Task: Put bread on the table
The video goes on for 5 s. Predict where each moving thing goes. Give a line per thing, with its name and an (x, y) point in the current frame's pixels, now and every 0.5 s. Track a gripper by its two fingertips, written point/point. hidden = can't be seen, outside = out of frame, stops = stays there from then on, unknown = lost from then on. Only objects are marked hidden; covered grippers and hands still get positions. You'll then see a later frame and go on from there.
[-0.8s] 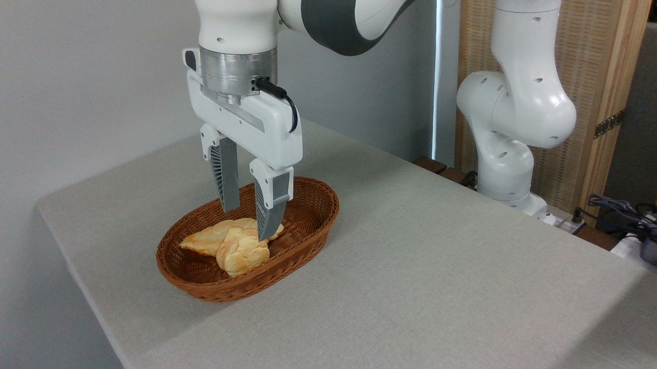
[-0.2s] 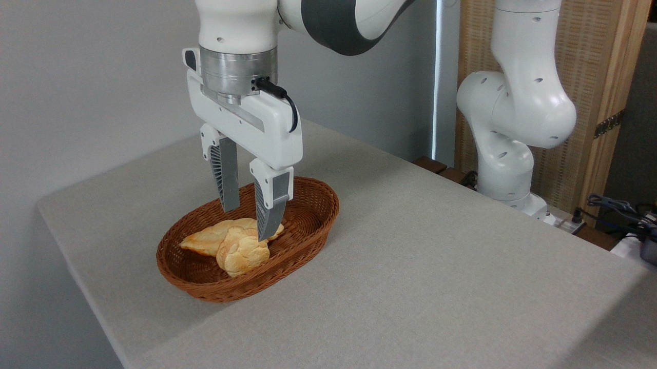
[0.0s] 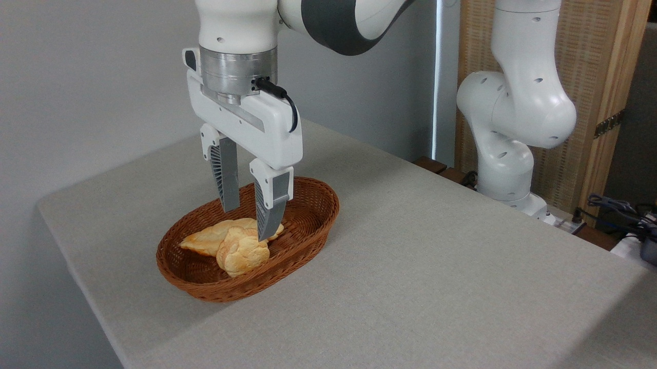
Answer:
round golden bread roll: (243, 252) (243, 252) (243, 252) (243, 252) (243, 252) (242, 251) (236, 246) (229, 241) (246, 248) (277, 262) (308, 277)
robot gripper: (230, 210)/(264, 240) (229, 209)/(262, 239) (229, 219)/(255, 248) (230, 229)/(251, 258) (228, 235)/(247, 261) (224, 237)/(240, 260) (218, 232)/(232, 251) (212, 227)/(224, 243) (227, 234)/(240, 250) (257, 250)/(273, 267) (286, 266)/(306, 284)

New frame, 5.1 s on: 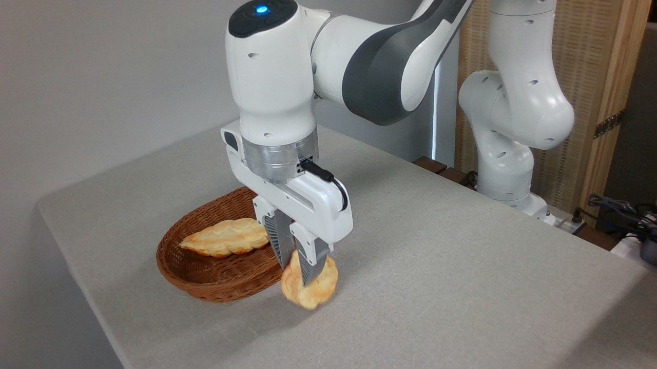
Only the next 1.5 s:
round golden bread roll: (309, 280) (307, 292) stops
robot gripper: (287, 268)/(307, 286) (278, 260)/(316, 292) (257, 242)/(292, 274) (225, 207)/(249, 239)

